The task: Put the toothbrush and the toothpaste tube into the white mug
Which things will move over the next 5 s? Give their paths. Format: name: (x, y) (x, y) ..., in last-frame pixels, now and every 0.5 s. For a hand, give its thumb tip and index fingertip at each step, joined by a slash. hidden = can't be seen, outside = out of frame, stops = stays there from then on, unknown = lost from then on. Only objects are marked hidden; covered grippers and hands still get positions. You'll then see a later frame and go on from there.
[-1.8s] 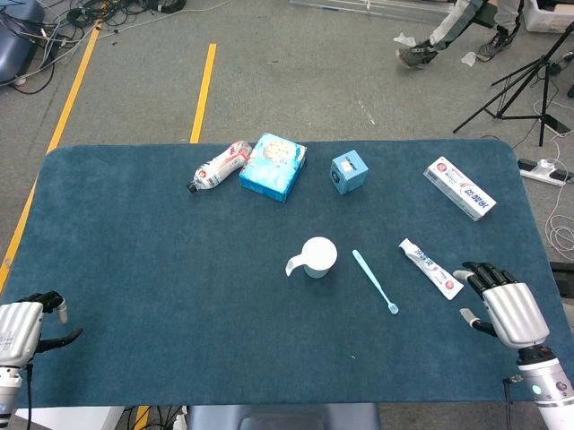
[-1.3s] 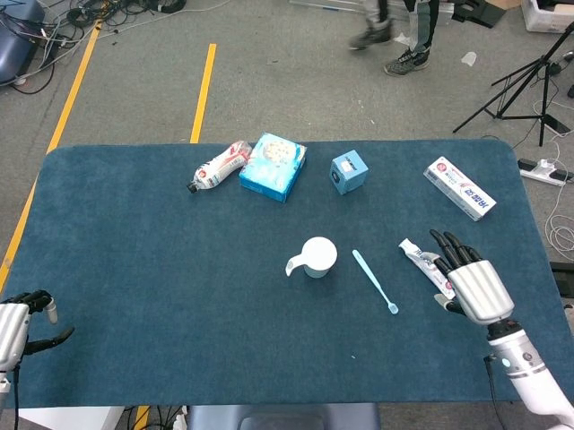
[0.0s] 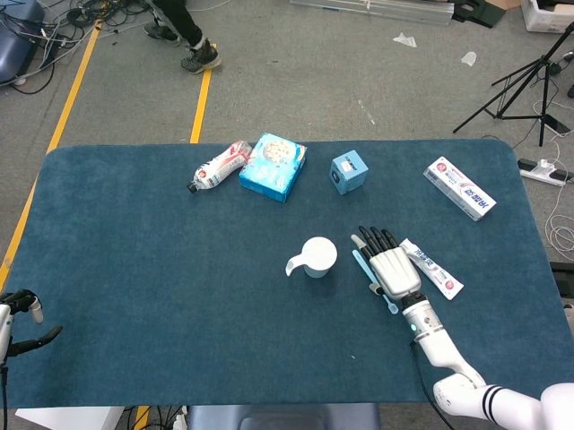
left robot hand: (62, 326)/(39, 322) (61, 326)/(39, 322) (62, 327)/(39, 322) (62, 327)/(40, 323) (62, 327)/(40, 323) (61, 327)/(38, 323) (51, 326)/(26, 324) (42, 325)/(13, 327) stops
right robot hand: (370, 286)/(352, 236) (370, 287)/(351, 238) (375, 286)/(357, 237) (384, 281)/(367, 231) (383, 278)/(368, 233) (370, 278)/(359, 242) (357, 279)/(348, 250) (354, 278)/(349, 254) (354, 277)/(351, 260) (353, 277)/(352, 267) (356, 276)/(355, 269)

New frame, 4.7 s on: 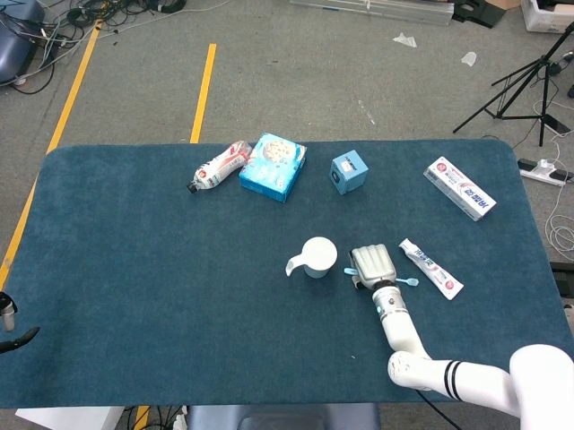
light blue toothbrush: (381, 277) (383, 279) (383, 279) (383, 279) (383, 277) (381, 270) (368, 262) (343, 257) (311, 254) (297, 248) (299, 249)
right robot hand: (353, 276)/(352, 268) (357, 277)/(357, 270) (360, 277)/(360, 270) (359, 277)/(359, 271) (358, 276)/(358, 269) (356, 269)/(357, 262) (345, 262)/(346, 255) (323, 259)/(325, 252) (292, 257)/(294, 249) (276, 251)/(279, 243) (280, 253)/(282, 245)

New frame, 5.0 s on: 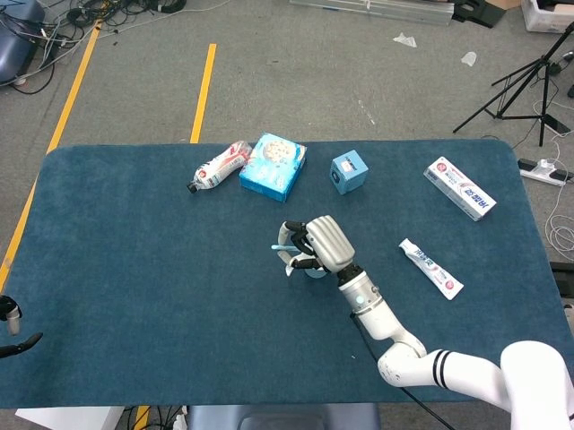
light blue toothbrush: (299, 249) (310, 254) (307, 259) stops
left robot hand: (42, 333)/(14, 334) (44, 333)/(16, 334) (46, 334)/(20, 335) (49, 335)/(24, 335) stops
right robot hand: (280, 253)/(282, 245) (295, 257)/(297, 248) (304, 263)/(302, 245) (348, 248)/(346, 225) (401, 238)/(402, 209) (436, 246)/(442, 212) (432, 262)/(438, 229) (418, 273)/(423, 245) (408, 276)/(411, 248) (410, 274)/(411, 250) (419, 271)/(421, 254)

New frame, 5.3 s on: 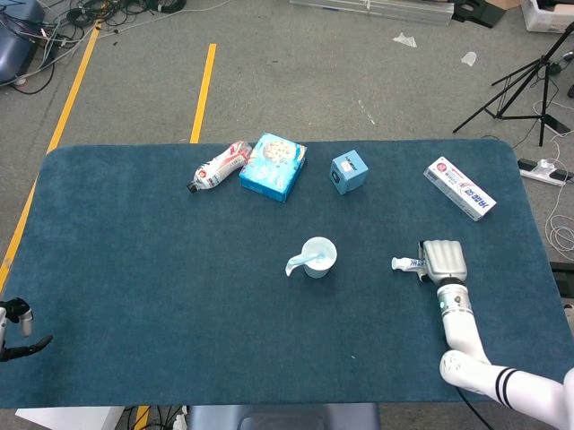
white toothpaste tube: (428, 266) (425, 264) (412, 259) (390, 248) (364, 240) (336, 239) (320, 246) (317, 250) stops
right robot hand: (419, 271)/(421, 257) (415, 269)/(417, 257) (406, 264)/(408, 252) (387, 256)/(389, 240) (365, 248)/(366, 232) (338, 249)/(338, 230) (323, 254)/(323, 235) (318, 258)/(318, 239) stops

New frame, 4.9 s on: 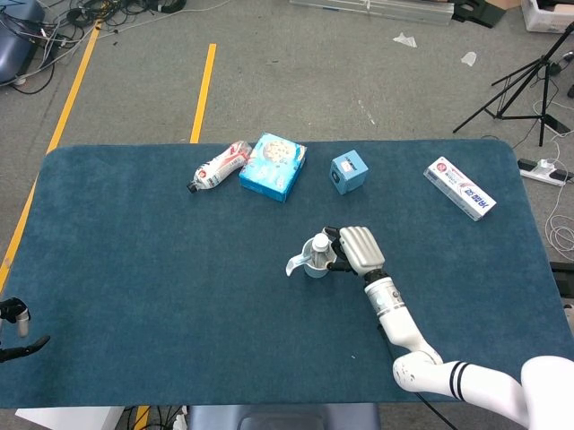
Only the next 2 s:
right robot hand: (320, 259)/(321, 237) (319, 261)/(321, 237) (317, 262)/(318, 235) (330, 261)/(329, 234) (389, 267)/(385, 241)

